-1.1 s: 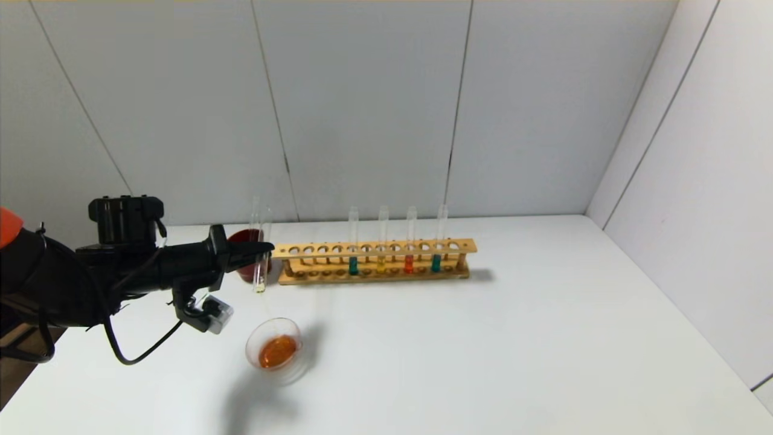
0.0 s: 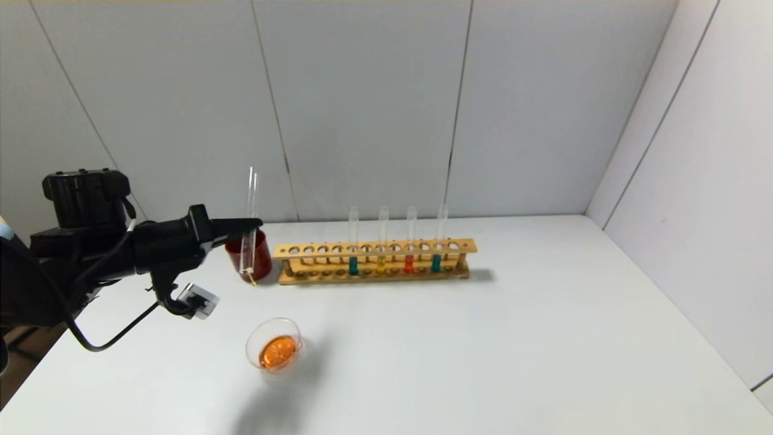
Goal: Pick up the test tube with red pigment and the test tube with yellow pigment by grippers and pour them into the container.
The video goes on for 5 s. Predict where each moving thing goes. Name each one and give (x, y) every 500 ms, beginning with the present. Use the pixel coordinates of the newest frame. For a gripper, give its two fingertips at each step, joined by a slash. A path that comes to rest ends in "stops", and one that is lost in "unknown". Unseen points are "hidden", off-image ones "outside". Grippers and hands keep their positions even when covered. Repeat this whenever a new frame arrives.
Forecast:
clear glass test tube: (249, 222) (245, 212) (240, 214) (197, 195) (160, 178) (186, 190) (211, 202) (224, 214) (236, 226) (245, 235) (246, 236)
robot's left gripper: (257, 226)/(255, 230) (252, 217)/(250, 220) (248, 220)/(245, 224) (215, 192)/(216, 200) (161, 188)/(169, 195) (177, 168)/(186, 169) (208, 185)/(216, 184) (225, 195)/(232, 194) (226, 204)/(233, 202) (228, 210)/(236, 208) (215, 209)/(246, 203)

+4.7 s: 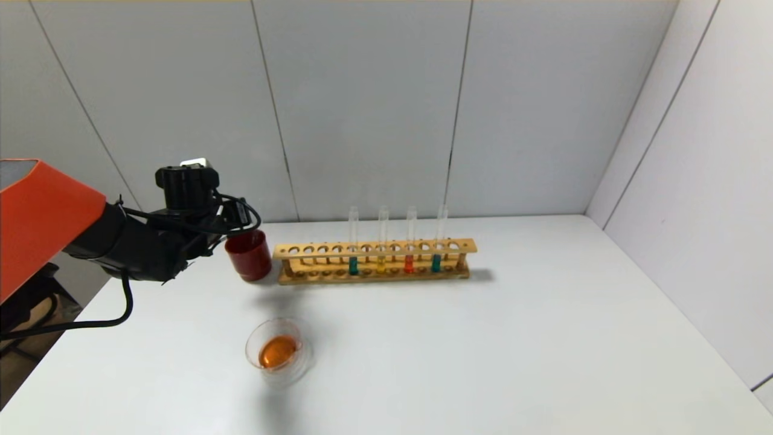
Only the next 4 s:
robot's left gripper: (227, 211)/(238, 208) (208, 205)/(249, 198) (203, 196)/(258, 192) (113, 195)/(195, 185) outside/(30, 267) outside outside outside outside

